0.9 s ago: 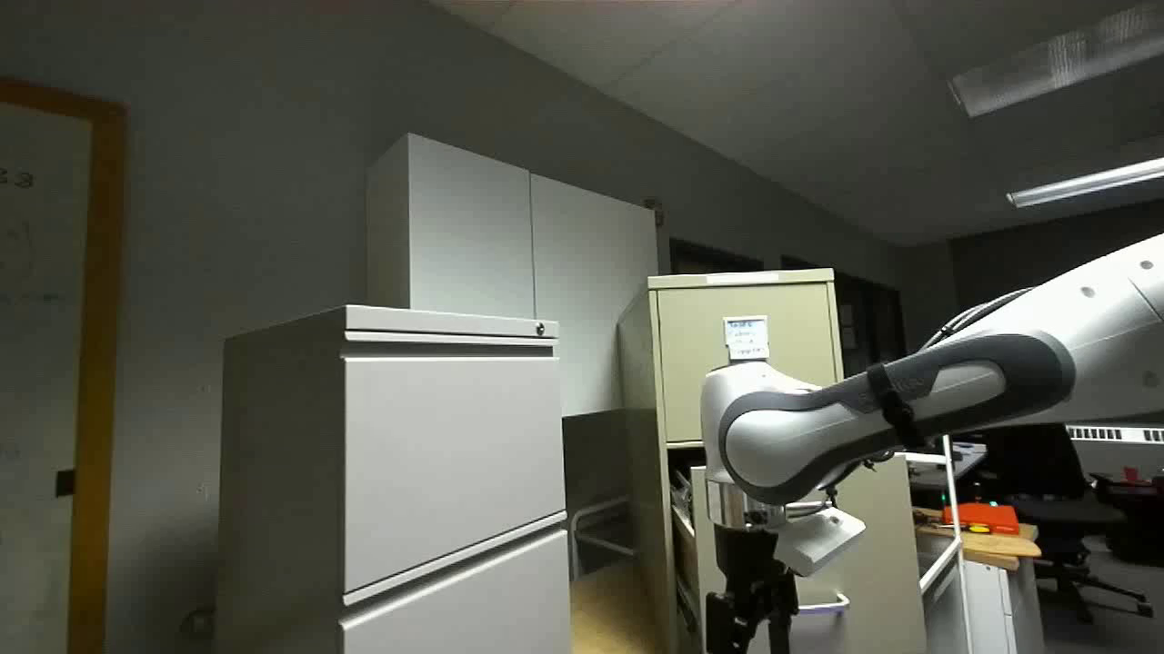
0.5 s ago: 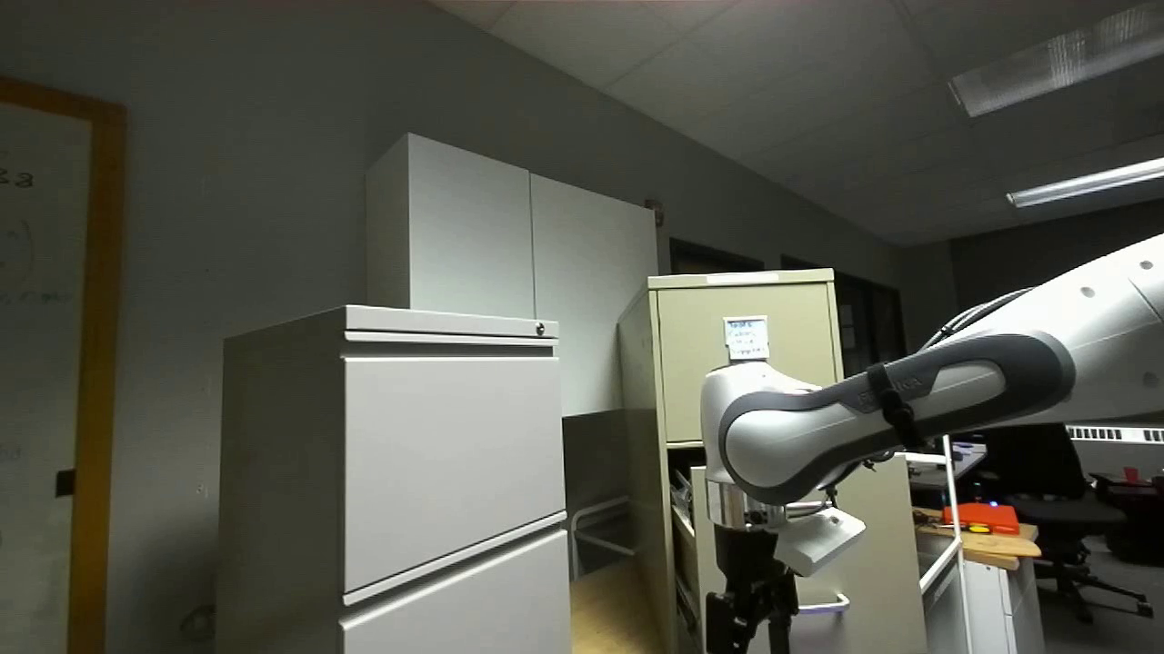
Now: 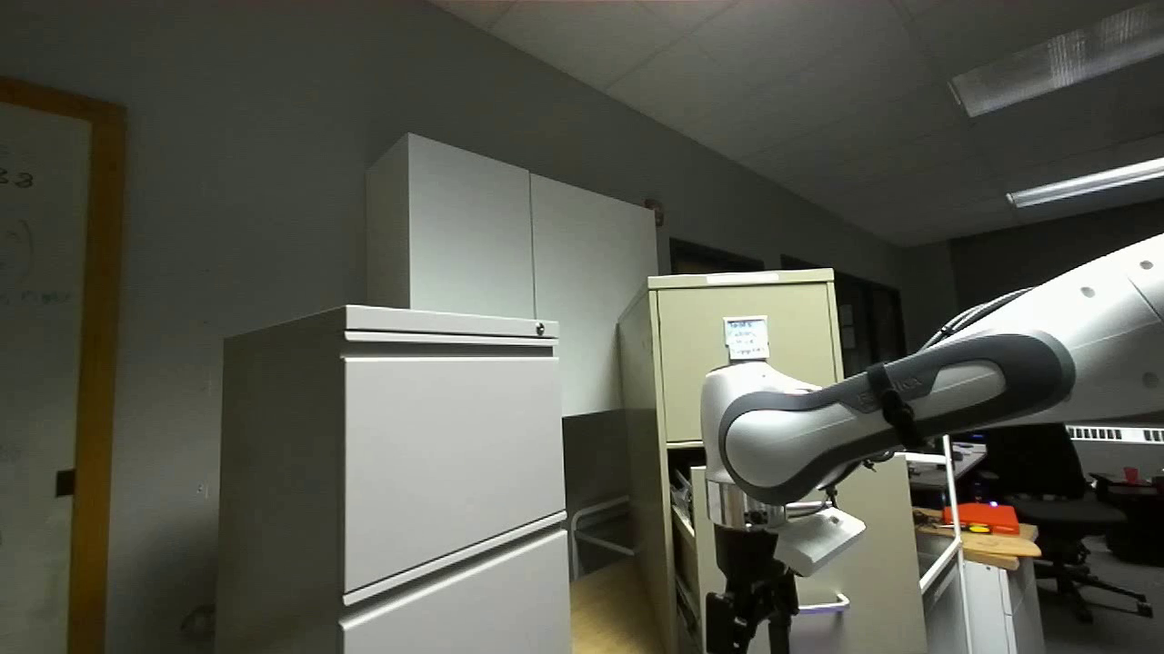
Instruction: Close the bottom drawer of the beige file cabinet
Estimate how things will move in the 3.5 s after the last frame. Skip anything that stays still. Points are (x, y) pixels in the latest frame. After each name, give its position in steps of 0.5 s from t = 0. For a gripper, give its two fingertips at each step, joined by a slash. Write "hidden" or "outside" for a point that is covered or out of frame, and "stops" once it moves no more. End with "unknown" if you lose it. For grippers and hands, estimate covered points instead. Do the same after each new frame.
beige file cabinet drawer: (797, 558) (797, 558) (795, 556) (794, 555) (788, 549) (781, 543) (773, 537) (767, 533)
gripper: outside (755, 650)/outside (751, 624)/(725, 624) (750, 580)/(750, 580) (733, 582)/(733, 582) (737, 580)/(736, 579) (730, 605)/(730, 605) (701, 640)/(701, 639)

